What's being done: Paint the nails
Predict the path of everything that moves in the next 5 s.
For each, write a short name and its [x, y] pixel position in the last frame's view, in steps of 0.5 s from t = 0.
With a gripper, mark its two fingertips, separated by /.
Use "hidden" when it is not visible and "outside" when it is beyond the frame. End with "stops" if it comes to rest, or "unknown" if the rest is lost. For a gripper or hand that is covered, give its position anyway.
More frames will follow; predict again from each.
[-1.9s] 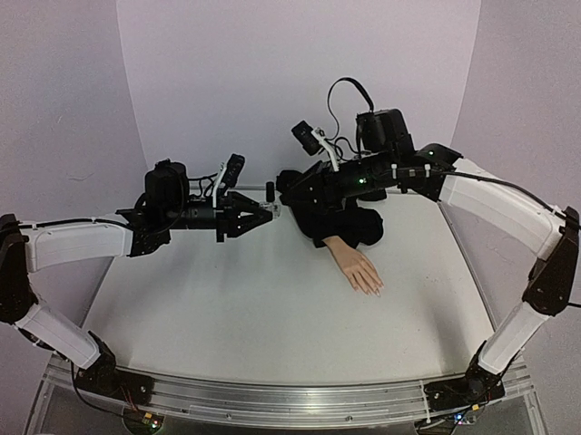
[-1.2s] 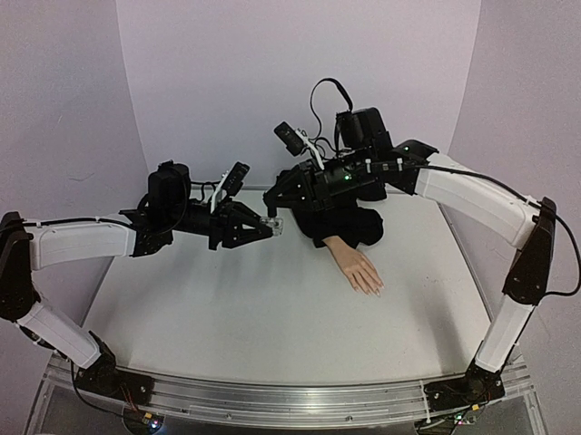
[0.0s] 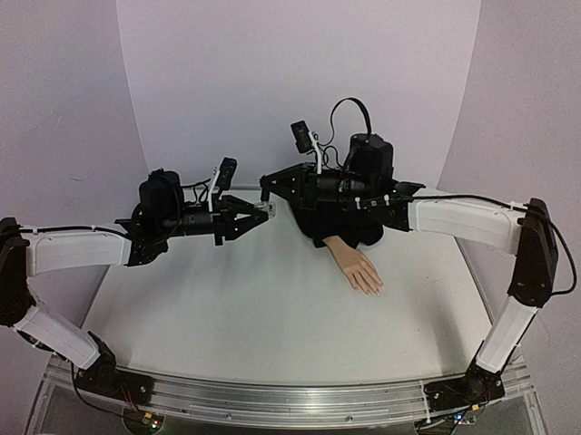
clear nail polish bottle with black cap: [265, 203] [264, 196] hidden [262, 182] [271, 197] [270, 208] [270, 206] [265, 197] hidden [258, 189] [264, 200]
left gripper: [268, 216]/[263, 208] [269, 211]/[262, 204] [268, 205]/[260, 199] [264, 195]/[257, 187] [273, 210]/[269, 201] [271, 221]/[268, 211] [270, 218]/[268, 208] [268, 212]/[262, 204] [263, 204]/[255, 197] [260, 200]/[254, 192] [266, 212]/[262, 203]
right gripper: [261, 183]/[264, 179] [262, 181]/[266, 178] [259, 179]/[266, 177] [248, 191]/[272, 186] [269, 190]/[279, 180] [265, 192]/[270, 185] [263, 187]/[267, 183] [261, 185]/[266, 182] [252, 189]/[264, 186] [251, 197]/[270, 188] [265, 193]/[271, 183]

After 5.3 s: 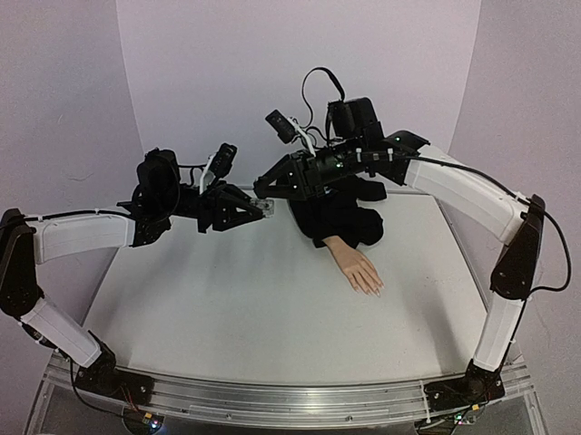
clear nail polish bottle with black cap: [262, 201] [266, 197] [259, 184] [259, 194] [259, 205] [262, 201] [263, 184] [262, 190] [267, 202] [267, 192] [265, 189]
left gripper: [263, 214]/[260, 204] [268, 209]/[263, 200] [260, 195]/[254, 188] [261, 206]/[256, 197] [261, 218]/[257, 207] [264, 213]/[259, 203] [265, 196]/[259, 188] [263, 202]/[258, 194] [268, 214]/[265, 205] [269, 204]/[265, 195] [268, 200]/[262, 192]
right gripper: [254, 190]/[257, 184] [259, 185]/[263, 181] [252, 185]/[267, 179] [266, 174]/[283, 168] [258, 181]/[268, 176] [253, 182]/[258, 178] [254, 179]/[268, 174] [254, 187]/[271, 177] [263, 185]/[270, 174] [260, 180]/[265, 176] [257, 188]/[274, 179]

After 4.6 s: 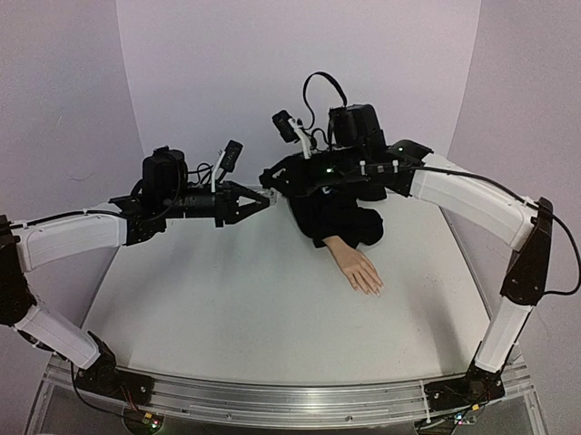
clear nail polish bottle with black cap: [267, 190] [264, 188] [265, 203] [266, 210] hidden [251, 187] [261, 204] [258, 207] [257, 195] [251, 188] [254, 213]
left gripper: [270, 202]/[265, 194] [268, 200]/[261, 192] [266, 217]/[262, 207] [266, 224]/[263, 213] [270, 200]/[263, 193] [258, 200]/[250, 192] [262, 217]/[258, 206] [259, 221]/[256, 210] [259, 208]/[254, 198] [255, 200]/[248, 193] [256, 226]/[252, 216]
right gripper: [260, 179]/[264, 176] [257, 190]/[276, 180] [265, 182]/[275, 171] [256, 188]/[260, 182] [258, 174]/[264, 170] [240, 182]/[262, 174] [256, 188]/[262, 180] [251, 190]/[254, 184] [252, 181]/[258, 177] [248, 186]/[270, 178] [248, 194]/[255, 186]

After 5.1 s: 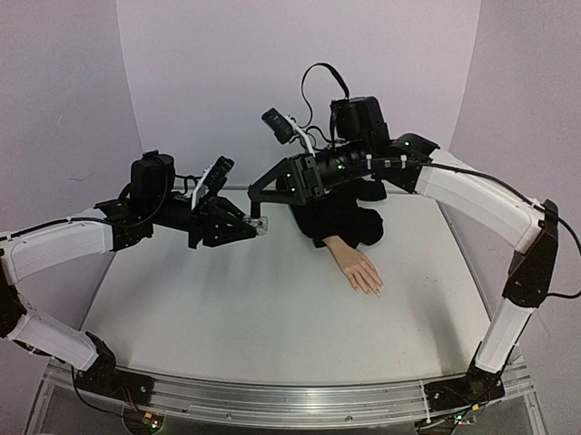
clear nail polish bottle with black cap: [255, 218] [254, 217] hidden [261, 208] [258, 222] [257, 220] [259, 191] [257, 202] [255, 216] [255, 222] [255, 222]
left gripper: [256, 232]/[252, 221] [257, 225]/[252, 215] [261, 205]/[255, 198] [263, 216]/[258, 208] [259, 236]/[255, 225] [258, 233]/[254, 222] [263, 202]/[256, 195] [260, 214]/[254, 206] [256, 229]/[253, 219] [256, 235]/[252, 225] [256, 235]/[252, 224]
right gripper: [249, 195]/[251, 188] [248, 196]/[252, 191] [253, 182]/[259, 178] [258, 173]/[274, 168] [250, 196]/[254, 189] [251, 200]/[253, 195] [256, 177]/[262, 174] [251, 188]/[256, 184] [245, 201]/[250, 197] [245, 204]/[249, 200] [247, 206]/[251, 202]

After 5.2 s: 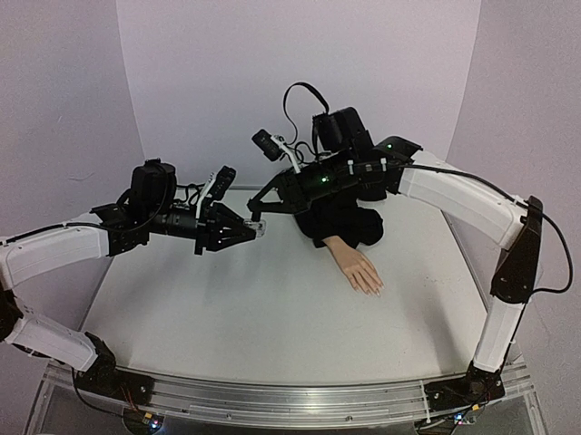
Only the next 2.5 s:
clear nail polish bottle with black cap: [255, 222] [316, 243] [382, 265] [415, 278] [411, 281] [406, 279]
left gripper: [256, 235]/[252, 224] [255, 229]/[247, 214] [254, 223]/[242, 203] [253, 219]/[239, 196] [253, 218]/[238, 196] [250, 214]/[235, 192]
right gripper: [248, 207]/[252, 202] [310, 233]/[315, 227] [377, 261]/[381, 253] [411, 276]/[415, 268] [406, 279]/[411, 271] [402, 274]/[406, 267]

